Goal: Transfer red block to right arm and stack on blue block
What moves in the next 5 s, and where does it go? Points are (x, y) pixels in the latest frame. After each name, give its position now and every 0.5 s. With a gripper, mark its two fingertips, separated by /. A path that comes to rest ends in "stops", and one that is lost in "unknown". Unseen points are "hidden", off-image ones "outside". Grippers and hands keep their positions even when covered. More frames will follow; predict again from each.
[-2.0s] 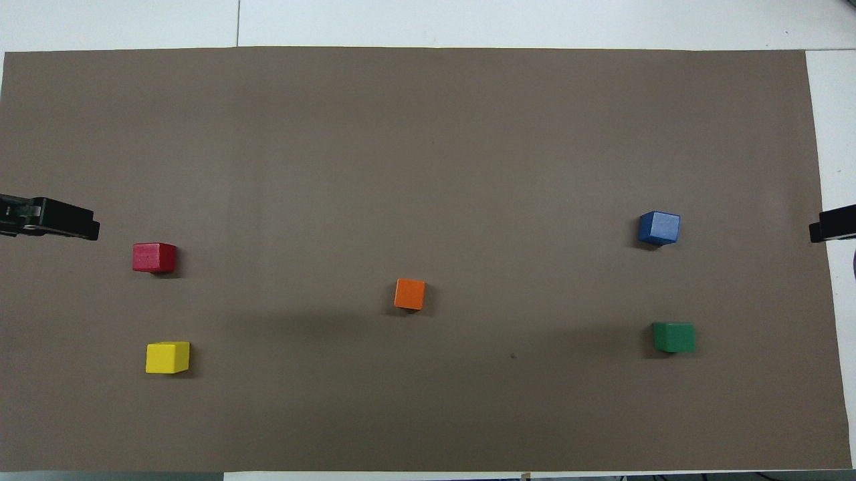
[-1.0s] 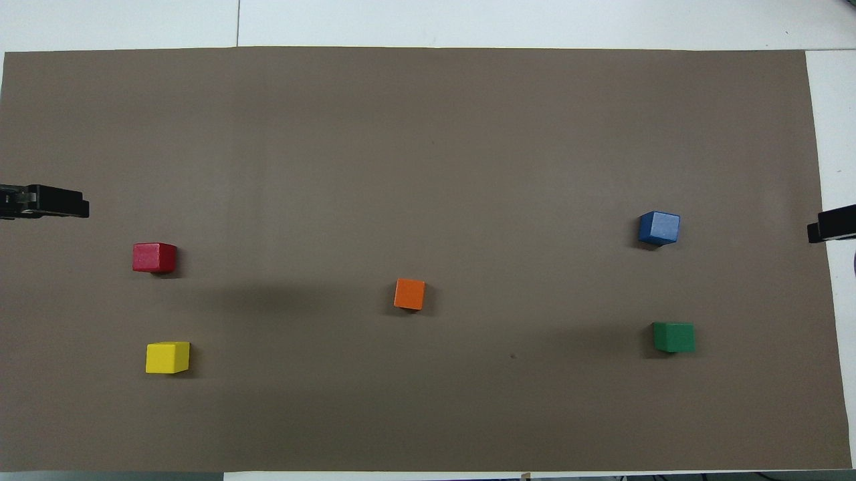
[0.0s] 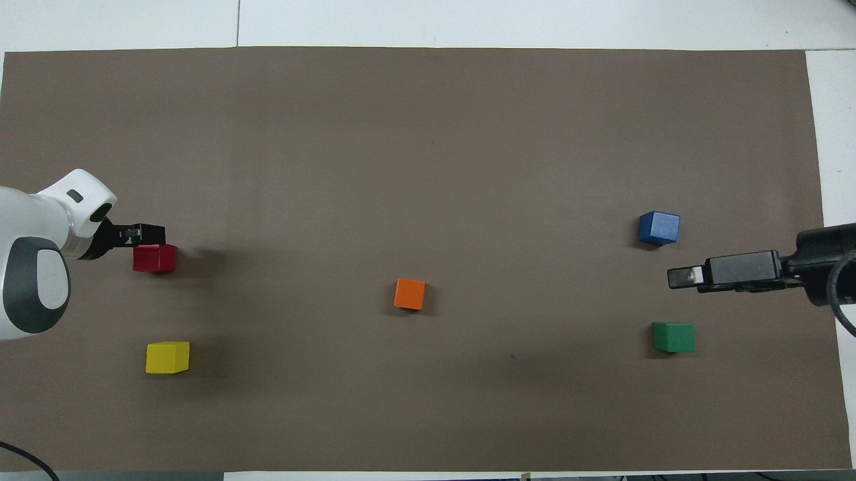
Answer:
red block: (154, 258) (154, 258) (155, 259) (203, 274) (311, 308) (392, 318) (423, 334) (436, 349) (439, 354) (440, 362) (440, 363)
robot's left gripper: (158, 234)/(108, 239) (167, 244)/(118, 248) (173, 253)/(131, 256) (200, 245)/(172, 257) (317, 288)/(290, 324) (413, 276)/(408, 323) (432, 314)/(429, 360) (438, 325)/(441, 372) (441, 328)/(444, 374) (441, 334)/(444, 380) (441, 339)/(444, 385)
robot's right gripper: (699, 282)/(672, 278) (636, 296)/(635, 297) (593, 319)/(616, 325) (561, 328)/(602, 336) (525, 333)/(576, 334) (490, 346)/(548, 342) (465, 347)/(525, 346) (450, 350)/(509, 352) (420, 360)/(480, 364) (423, 362)/(461, 365) (423, 367)/(460, 369)

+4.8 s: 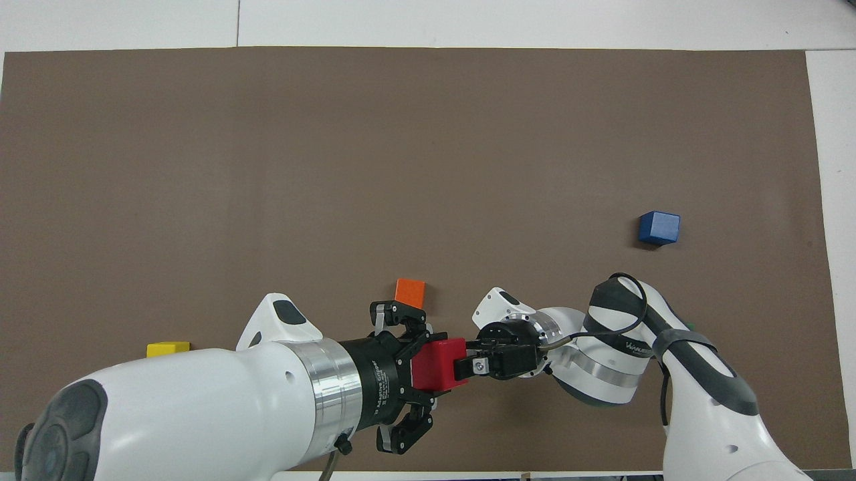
red block: (439, 365) (441, 361) (436, 336) (439, 285) (477, 277) (540, 279) (635, 267) (677, 251) (689, 233) (682, 226) (675, 225)
robot's left gripper: (441, 338)/(444, 384) (445, 336)/(448, 411) (349, 275)/(345, 354) (176, 193)/(156, 258) (111, 143)/(57, 191) (85, 175)/(8, 205) (129, 189)/(54, 213) (84, 213)/(3, 232) (83, 215)/(6, 230) (76, 217)/outside (75, 218)/outside
robot's right gripper: (422, 366)/(459, 368) (424, 362)/(461, 365) (421, 343)/(456, 345) (428, 285)/(455, 278) (472, 283)/(473, 275) (559, 285)/(538, 283) (667, 270)/(636, 270) (703, 245)/(670, 242) (702, 232)/(671, 227) (693, 231)/(663, 224) (689, 230)/(659, 223)

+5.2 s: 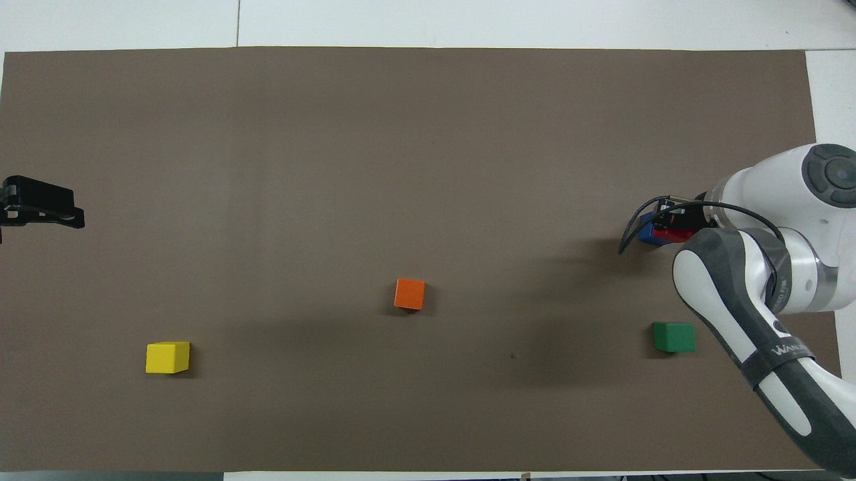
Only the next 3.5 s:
robot's right gripper: (686, 230)/(657, 222) (682, 228)/(653, 219) (686, 229)/(650, 218) (700, 228)/(650, 213) (766, 209)/(706, 202) (845, 233)/(770, 230) outside/(807, 227) outside/(811, 228)

